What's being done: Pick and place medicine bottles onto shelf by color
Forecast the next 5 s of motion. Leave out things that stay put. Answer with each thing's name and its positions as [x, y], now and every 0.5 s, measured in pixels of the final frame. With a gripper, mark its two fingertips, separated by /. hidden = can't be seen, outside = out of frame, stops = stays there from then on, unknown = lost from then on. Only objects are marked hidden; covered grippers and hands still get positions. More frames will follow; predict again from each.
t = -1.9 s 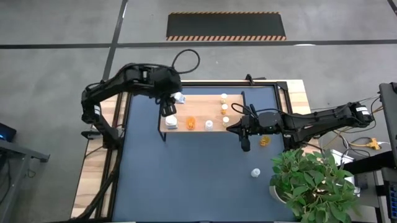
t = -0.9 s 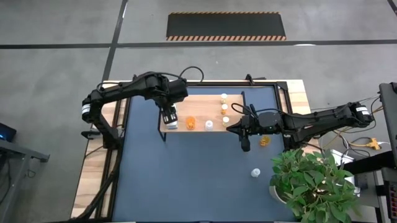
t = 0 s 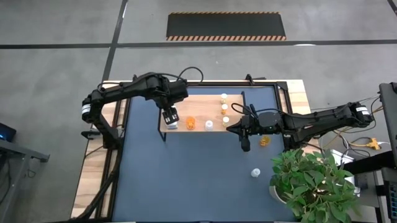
robot's left gripper: [168, 103]/[171, 111] [166, 103]/[169, 112] [175, 103]/[177, 113] [198, 130]/[197, 144] [198, 146]/[197, 159] [198, 147]/[197, 161] [198, 144]/[198, 158] [198, 143]/[198, 156] stops
robot's right gripper: [226, 129]/[226, 129] [226, 129]/[226, 129] [227, 129]/[227, 129] [230, 145]/[230, 145] [240, 161]/[240, 161] [246, 156]/[246, 156] [249, 150]/[249, 150] [250, 154]/[250, 154] [248, 151]/[248, 149] [248, 151]/[250, 142] [246, 149]/[249, 141]

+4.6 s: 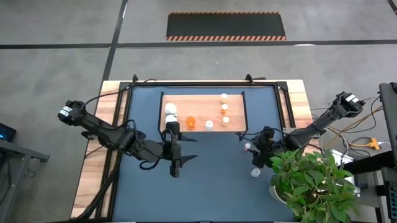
pink bottle with white cap: [247, 147] [247, 147] [247, 147] [244, 149] [238, 152] [233, 155] [235, 142] [237, 129] [237, 121] stops
robot's left gripper: [197, 141]/[197, 154] [197, 141]/[197, 154] [197, 141]/[197, 154] [197, 141]/[197, 154] [197, 141]/[197, 154] [197, 141]/[197, 154] [196, 143]/[195, 155] [189, 138]/[189, 151] stops
robot's right gripper: [247, 150]/[251, 141] [246, 150]/[249, 141] [245, 150]/[247, 144] [244, 151]/[246, 147] [238, 166]/[238, 161] [232, 157]/[232, 153] [231, 129]/[232, 125] [235, 119]/[237, 115] [235, 122]/[237, 119] stops

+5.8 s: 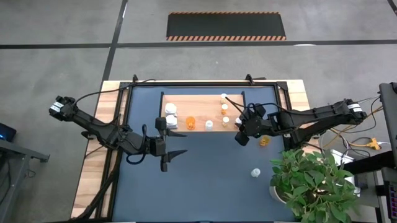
robot's left gripper: [187, 136]/[188, 149] [187, 137]/[188, 149] [187, 137]/[188, 149] [191, 141]/[192, 154] [210, 149]/[211, 156] [214, 137]/[214, 138] [211, 129]/[211, 129] [211, 132]/[211, 132] [209, 140]/[209, 140] stops
robot's right gripper: [235, 124]/[237, 120] [234, 123]/[237, 119] [233, 123]/[237, 117] [234, 125]/[237, 118] [242, 129]/[243, 126] [243, 125]/[243, 125] [241, 125]/[241, 125] [241, 124]/[241, 124] [238, 123]/[238, 123] [239, 124]/[239, 124] [243, 127]/[243, 127]

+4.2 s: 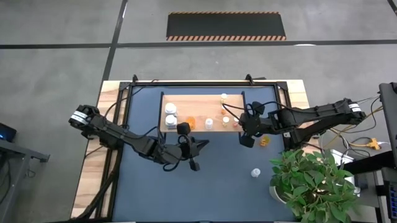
translucent orange bottle: [265, 141] hidden hidden hidden hidden hidden hidden hidden [262, 125] [255, 121] [239, 121]
robot's left gripper: [209, 140]/[209, 140] [208, 140]/[208, 140] [205, 145]/[205, 145] [196, 145]/[196, 145] [193, 142]/[193, 142] [193, 142]/[193, 142] [193, 142]/[193, 142] [193, 142]/[193, 142] [193, 145]/[193, 145] [191, 154]/[191, 154] [190, 154]/[190, 154]
robot's right gripper: [238, 123]/[238, 123] [240, 124]/[240, 124] [248, 130]/[248, 130] [256, 144]/[256, 144] [261, 145]/[261, 145] [263, 144]/[265, 141] [263, 142]/[266, 138] [263, 141]/[263, 141] [263, 129]/[264, 129] [258, 123]/[258, 123] [243, 125]/[243, 125]

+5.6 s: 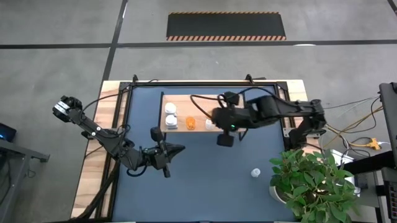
robot's left gripper: [185, 146]/[185, 146] [185, 147]/[185, 147] [185, 147]/[185, 147] [185, 147]/[185, 147] [185, 147]/[185, 147] [185, 146]/[185, 146] [189, 131]/[189, 131] [196, 111]/[196, 111] [200, 105]/[200, 105] [198, 109]/[198, 109] [195, 109]/[195, 109]
robot's right gripper: [214, 119]/[214, 119] [205, 109]/[205, 109] [201, 110]/[201, 110] [199, 114]/[199, 114] [198, 115]/[198, 111] [210, 129]/[209, 126] [218, 139]/[218, 139] [229, 135]/[229, 135] stops

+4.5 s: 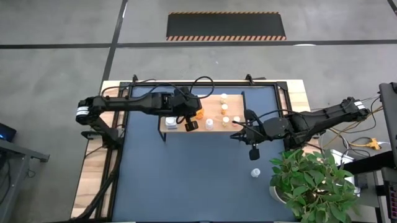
translucent orange bottle: [199, 112] [198, 112] [198, 112] [198, 111] [197, 110] [200, 108] [201, 108] [202, 108] [204, 108] stops
robot's left gripper: [198, 109]/[198, 109] [195, 109]/[195, 109] [195, 107]/[195, 107] [194, 107]/[194, 107] [193, 106]/[193, 106] [191, 106]/[191, 106] [201, 103]/[201, 103] [201, 106]/[201, 106] [198, 106]/[198, 106] [199, 113]/[199, 113] [192, 134]/[192, 134]
robot's right gripper: [230, 137]/[230, 137] [230, 137]/[230, 137] [230, 137]/[230, 137] [230, 137]/[230, 137] [231, 137]/[231, 137] [231, 137]/[231, 137] [231, 137]/[231, 137] [231, 138]/[231, 138] [231, 138]/[231, 138] [225, 139]/[225, 139] [207, 125]/[207, 125]

